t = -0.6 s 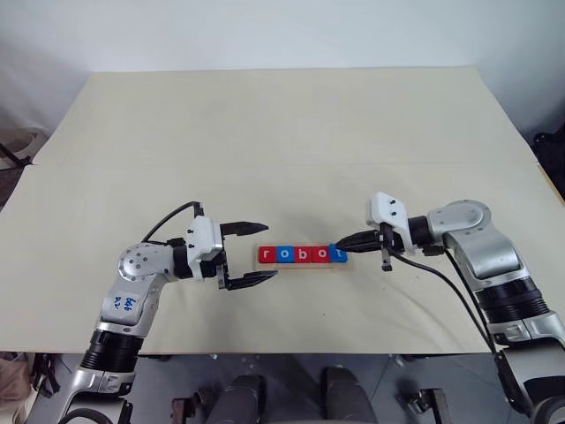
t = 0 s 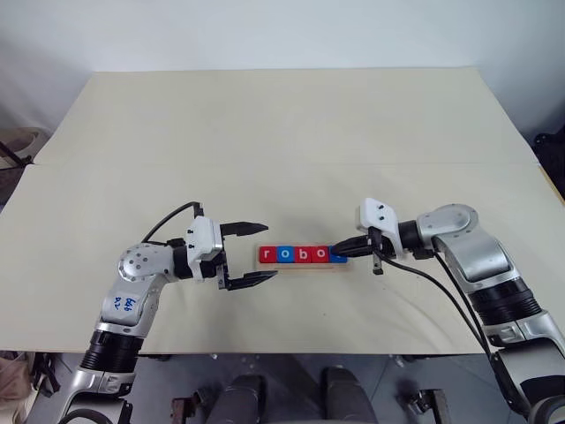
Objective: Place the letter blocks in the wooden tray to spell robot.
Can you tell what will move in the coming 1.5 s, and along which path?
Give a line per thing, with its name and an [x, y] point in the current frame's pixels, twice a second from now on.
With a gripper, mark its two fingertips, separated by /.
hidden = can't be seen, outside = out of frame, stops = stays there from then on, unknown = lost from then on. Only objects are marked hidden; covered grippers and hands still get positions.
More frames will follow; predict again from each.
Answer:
left gripper: [268, 227]/[278, 272] [267, 231]/[276, 274] [251, 233]/[260, 276] [200, 231]/[213, 273]
right gripper: [330, 249]/[331, 253] [355, 242]/[356, 245] [361, 250]/[362, 253] [403, 249]/[399, 299]

